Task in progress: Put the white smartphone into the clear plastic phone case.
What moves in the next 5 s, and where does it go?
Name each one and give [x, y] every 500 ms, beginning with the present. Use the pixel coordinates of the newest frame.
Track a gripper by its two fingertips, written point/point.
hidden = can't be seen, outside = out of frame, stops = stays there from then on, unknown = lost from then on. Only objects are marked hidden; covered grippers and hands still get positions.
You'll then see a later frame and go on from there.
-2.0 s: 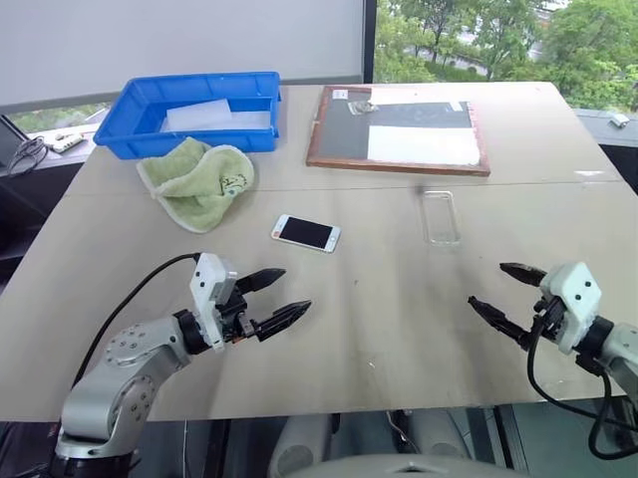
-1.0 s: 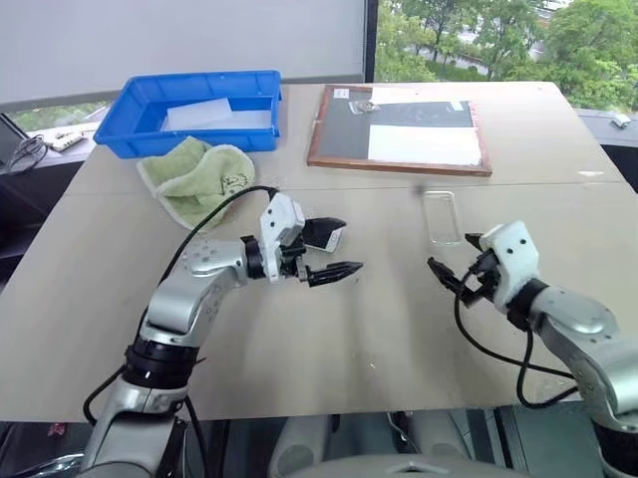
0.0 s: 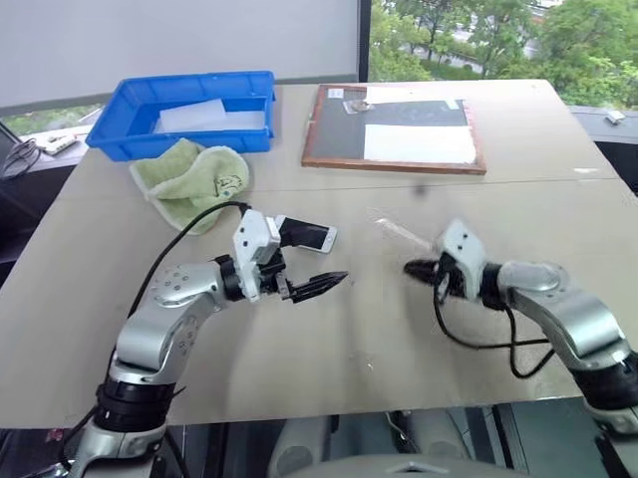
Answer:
clear plastic phone case: [410, 240] [346, 283] [346, 280] [345, 277] [348, 282] [351, 288] stops
left gripper: [327, 232]/[349, 273] [330, 257]/[344, 303] [337, 278]/[344, 307] [336, 282]/[338, 289] [316, 259]/[322, 275] [295, 236]/[306, 261] [269, 227]/[284, 254] [252, 213]/[272, 228] [285, 210]/[299, 247] [309, 214]/[308, 250] [307, 225]/[306, 258]
right gripper: [406, 264]/[404, 269] [367, 290]/[366, 309] [378, 267]/[375, 305] [379, 245]/[368, 283] [376, 235]/[362, 274] [372, 225]/[356, 266] [349, 217]/[333, 257] [347, 214]/[329, 253] [345, 212]/[328, 252] [400, 232]/[381, 276] [415, 237]/[390, 280]

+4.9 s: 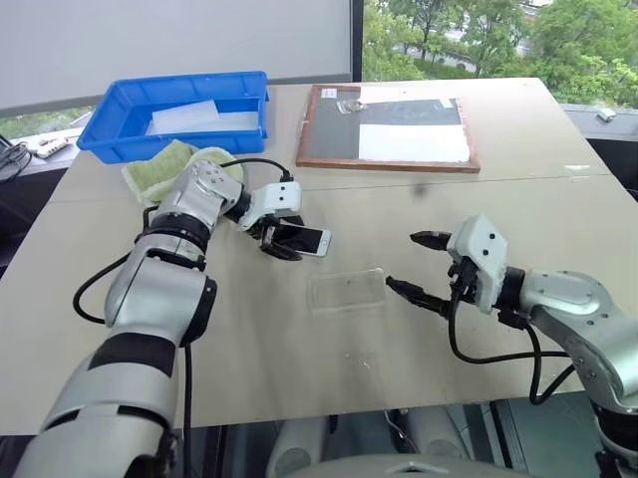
white smartphone: [297, 238] [323, 244] [385, 260] [420, 268] [420, 266] [420, 265] [430, 264] [441, 263] [452, 263] [449, 259] [415, 247]
clear plastic phone case: [348, 291] [353, 289] [354, 288] [352, 289] [353, 288] [354, 288] [355, 288] [356, 288] [357, 289] [372, 274] [367, 272]
left gripper: [304, 224]/[302, 259] [330, 230]/[329, 259] [397, 243]/[393, 273] [428, 233]/[414, 276] [363, 257]/[367, 300] [297, 281]/[319, 324] [312, 284]/[329, 321] [332, 289]/[342, 317] [352, 293]/[355, 314] [370, 287]/[371, 292] [371, 272]/[374, 303]
right gripper: [410, 236]/[386, 280] [436, 241]/[409, 281] [469, 248]/[434, 286] [471, 243]/[438, 285] [453, 248]/[429, 283] [435, 254]/[420, 282] [444, 255]/[428, 283] [454, 256]/[437, 284] [464, 257]/[446, 285] [462, 252]/[444, 281] [425, 236]/[417, 269]

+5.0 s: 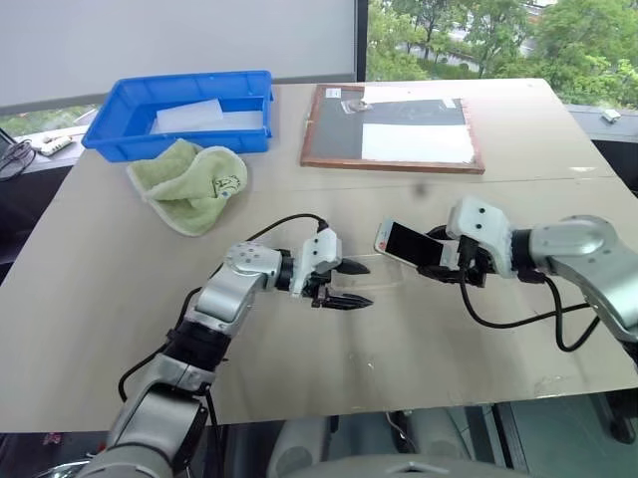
white smartphone: [415, 247] [390, 262] [383, 266] [381, 267] [381, 269] [382, 271] [386, 269] [377, 269] [368, 270] stops
left gripper: [371, 272]/[374, 303] [320, 283]/[335, 322] [310, 282]/[329, 321] [316, 271]/[336, 309] [314, 279]/[324, 296] [314, 284]/[317, 287] [327, 277]/[330, 280] [332, 274]/[334, 277] [342, 252]/[344, 256] [355, 251]/[357, 255] [357, 264]/[358, 267]
right gripper: [425, 236]/[417, 269] [396, 243]/[398, 278] [390, 247]/[395, 281] [382, 234]/[382, 265] [363, 249]/[362, 264] [357, 267]/[356, 271] [412, 268]/[411, 271] [418, 271]/[417, 274] [409, 273]/[408, 277] [401, 267]/[400, 271] [389, 272]/[388, 276]

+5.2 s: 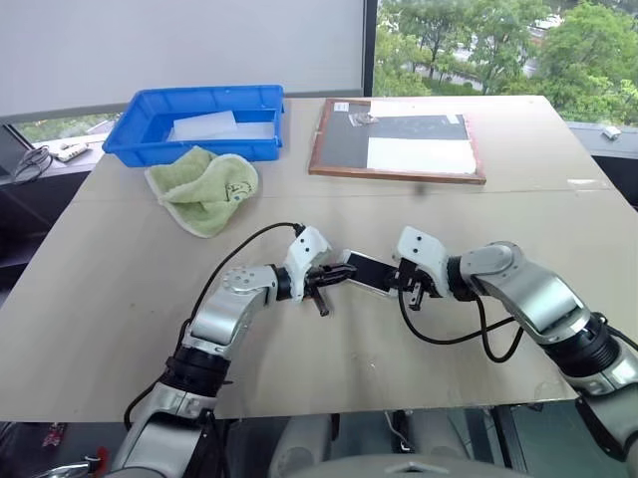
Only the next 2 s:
left gripper: [355, 267]/[357, 270] [359, 274]/[361, 278] [360, 267]/[362, 271] [351, 256]/[353, 259] [343, 246]/[345, 249]
right gripper: [386, 278]/[385, 282] [377, 294]/[376, 298] [379, 275]/[378, 279] [402, 271]/[394, 281] [414, 272]/[401, 286]

